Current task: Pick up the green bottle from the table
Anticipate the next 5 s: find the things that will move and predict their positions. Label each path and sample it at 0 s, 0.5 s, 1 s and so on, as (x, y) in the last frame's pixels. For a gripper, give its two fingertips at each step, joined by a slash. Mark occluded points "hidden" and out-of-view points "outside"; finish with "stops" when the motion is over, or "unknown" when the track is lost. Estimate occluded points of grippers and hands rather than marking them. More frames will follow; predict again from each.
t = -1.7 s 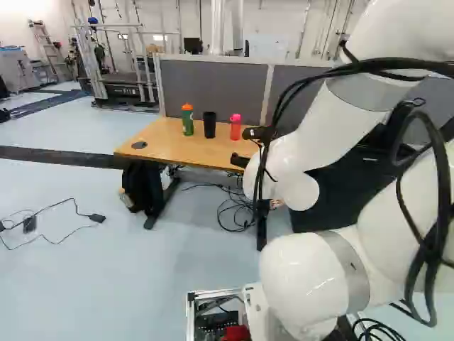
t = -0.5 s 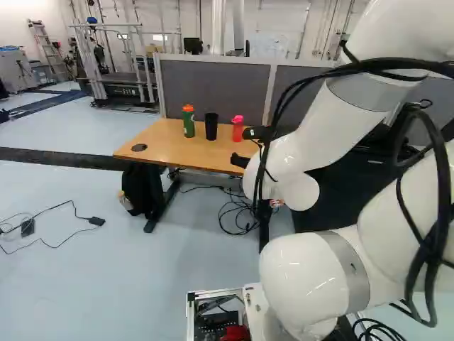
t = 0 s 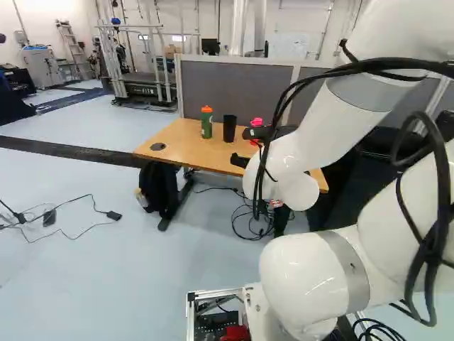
green bottle with orange cap: (206, 122) (216, 126) (226, 129) (236, 133) (241, 134) (241, 134) (241, 134) hidden hidden (241, 134) (241, 134)
robot's right gripper: (232, 152)/(263, 151) (232, 152)/(263, 151) (232, 152)/(263, 151) (232, 152)/(263, 151) (230, 151)/(260, 150) (227, 145)/(256, 144) (224, 140)/(252, 139) (223, 139)/(249, 138) (223, 137)/(248, 137) (223, 132)/(247, 133) (224, 129)/(247, 129)

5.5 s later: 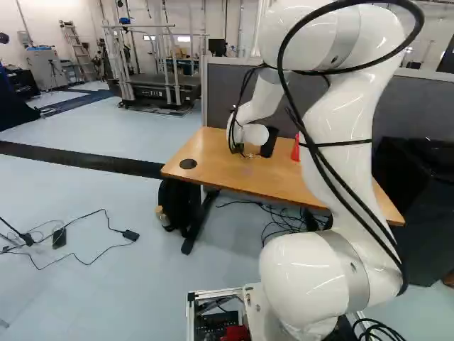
green bottle with orange cap: (241, 134) (242, 131) (243, 129) hidden hidden hidden (250, 128) (251, 140) (252, 152) (253, 162) (253, 164)
robot's right gripper: (229, 129)/(242, 129) (230, 125)/(241, 125) (232, 121)/(244, 121) (235, 117)/(247, 117) (237, 112)/(250, 113) (237, 113)/(251, 114) (238, 119)/(251, 120) (238, 131)/(252, 132) (239, 144)/(253, 143) (239, 150)/(254, 150) unknown

